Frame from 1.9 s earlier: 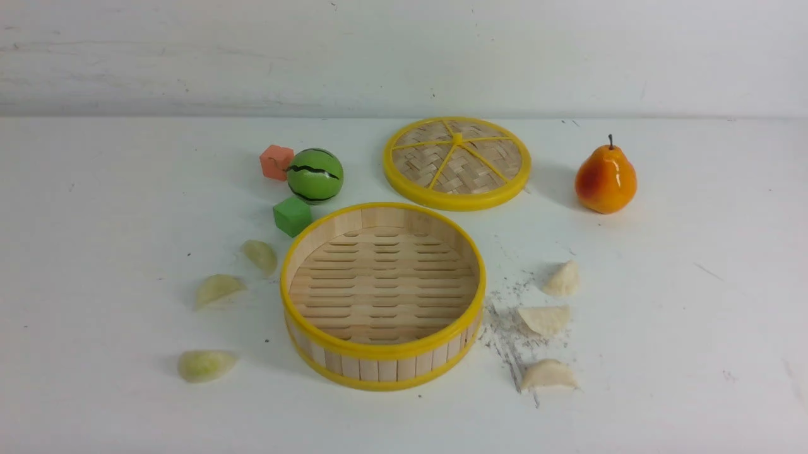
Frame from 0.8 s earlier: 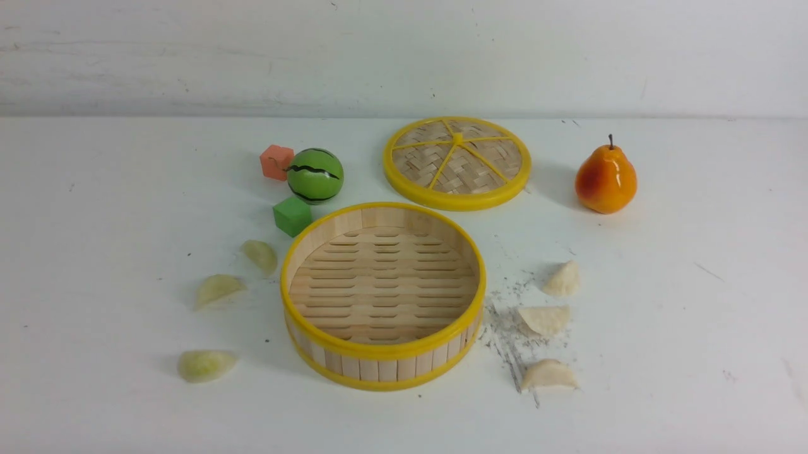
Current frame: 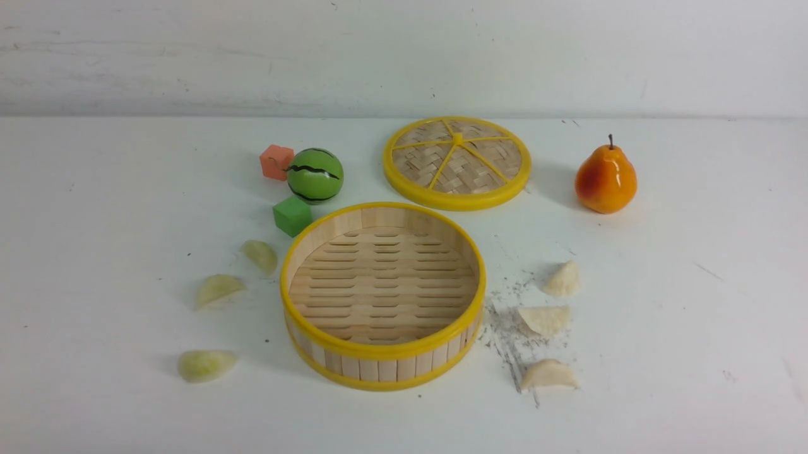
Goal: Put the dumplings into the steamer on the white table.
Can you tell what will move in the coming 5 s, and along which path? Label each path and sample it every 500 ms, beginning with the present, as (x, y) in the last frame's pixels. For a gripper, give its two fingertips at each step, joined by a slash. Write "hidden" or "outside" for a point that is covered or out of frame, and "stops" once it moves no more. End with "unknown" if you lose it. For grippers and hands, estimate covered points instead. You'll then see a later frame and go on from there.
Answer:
green dumpling: (260, 256) (260, 256) (260, 256) (260, 256) (260, 256) (260, 256) (260, 256) (260, 256) (268, 254) (264, 188) (341, 265)
robot's left gripper: outside outside outside outside outside (156, 343)/(166, 340) (183, 308)/(235, 283) (219, 250)/(260, 236) (263, 258)/(281, 253) (259, 187)/(279, 183) (342, 268)/(362, 268)
robot's right gripper: outside outside outside outside outside outside (660, 452)/(661, 451) (659, 441)/(661, 439) (649, 436)/(651, 434) stops

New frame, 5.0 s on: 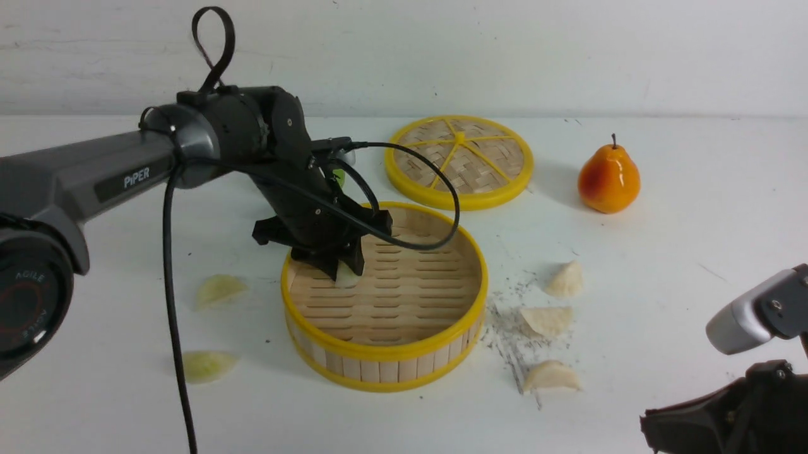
green dumpling: (218, 290) (218, 290) (218, 290) (216, 288) (321, 217) (387, 254) (396, 260) stops
robot's left gripper: (342, 270)/(361, 269) (267, 213)/(307, 221) (196, 251)/(228, 257) (209, 286)/(229, 291) (302, 197)/(322, 195) (390, 254)/(411, 255) (304, 205)/(347, 220) (186, 332)/(221, 354) (209, 344)/(229, 364) (233, 319)/(233, 319) (191, 327)/(224, 334)

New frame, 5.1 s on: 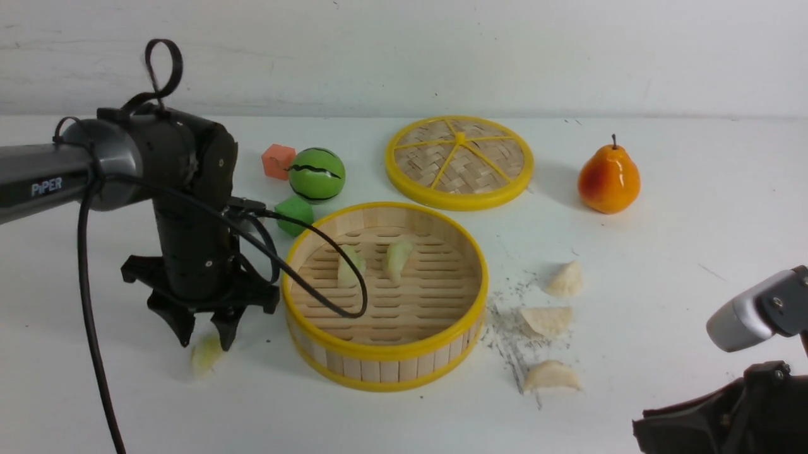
green dumpling: (207, 354) (269, 311) (414, 250) (422, 271) (427, 270) (427, 270) (427, 270) (427, 270) hidden hidden hidden
white dumpling: (550, 376) (550, 376) (550, 376) (550, 376) (550, 376) (550, 376) (550, 376) (557, 374) (484, 341) (391, 300) (362, 315)
robot's left gripper: (190, 333)/(227, 342) (259, 276)/(279, 280) (419, 244)/(437, 244) (413, 262)/(452, 264) (365, 93)/(385, 95) (187, 219)/(187, 219) (3, 321)/(3, 321) (1, 378)/(1, 378) outside outside outside
robot's right gripper: (640, 437)/(649, 430) (642, 434)/(651, 427) (642, 432)/(652, 425) (641, 433)/(651, 425) (611, 387)/(635, 368) (543, 370)/(554, 342) (536, 395)/(536, 370) (565, 394)/(571, 359) (557, 394)/(566, 377) (373, 290)/(388, 281) (343, 301)/(364, 293)

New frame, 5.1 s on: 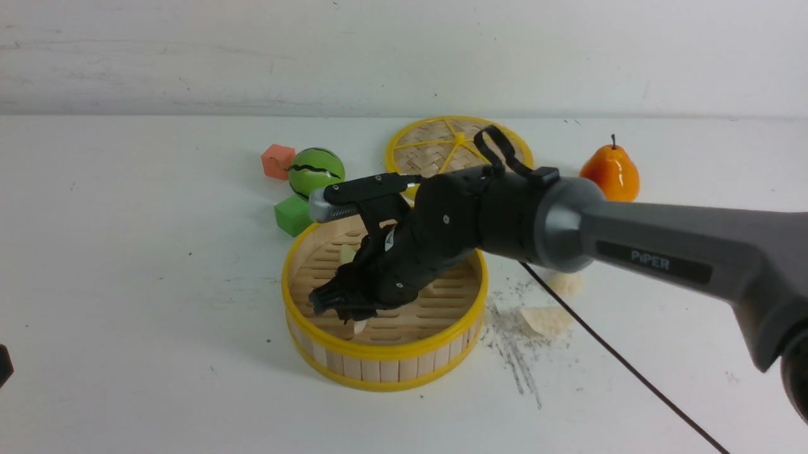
green dumpling: hidden (427, 270) (427, 270) hidden hidden hidden (410, 277) (410, 277) (410, 277) (407, 276) (404, 272)
white dumpling: (359, 317) (335, 315) stops
white dumpling: (563, 280) (563, 280) (563, 280) hidden hidden hidden (438, 281) (437, 282) (441, 278) (441, 269) (434, 260)
robot's right gripper: (338, 308)/(360, 300) (375, 209)/(416, 200) (543, 291)/(584, 290) (542, 273)/(579, 275) (556, 243)/(587, 240) (387, 281)/(387, 281) (391, 255)/(393, 254) (428, 273)/(455, 267) (430, 274)/(441, 272) (408, 247)/(408, 247) (428, 242)/(442, 239)

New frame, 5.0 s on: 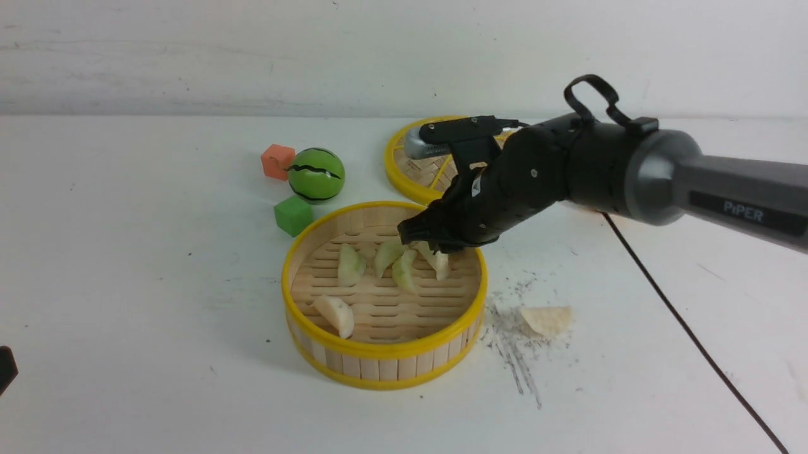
green dumpling: (404, 271) (405, 271) hidden hidden (405, 271) (408, 271) (415, 266) (428, 261) (432, 259) stops
white dumpling: (433, 260) (441, 255) (407, 284) (380, 309) (377, 308) (377, 308) (377, 302) stops
robot's right gripper: (426, 241)/(443, 237) (426, 259)/(445, 252) (373, 262)/(394, 256) (362, 305)/(387, 296) (376, 252)/(411, 239) (402, 260)/(414, 257) (412, 252)/(413, 252) (424, 238)/(425, 238) (416, 240)/(438, 234) (570, 260)/(618, 254) (552, 305)/(572, 302)

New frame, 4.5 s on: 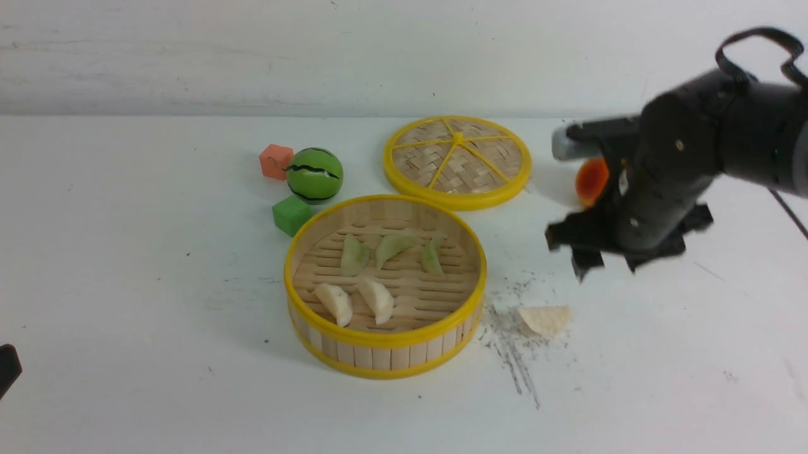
white dumpling: (545, 320) (542, 313) (538, 305) (541, 305) (542, 276) (495, 256) (424, 297) stops
robot's right gripper: (570, 260)/(618, 254) (552, 305)/(572, 302) (551, 266)/(574, 263) (535, 288)/(563, 285) (529, 308)/(546, 305) (454, 194)/(472, 191) (406, 303)/(425, 299) (447, 180)/(491, 163) outside outside outside

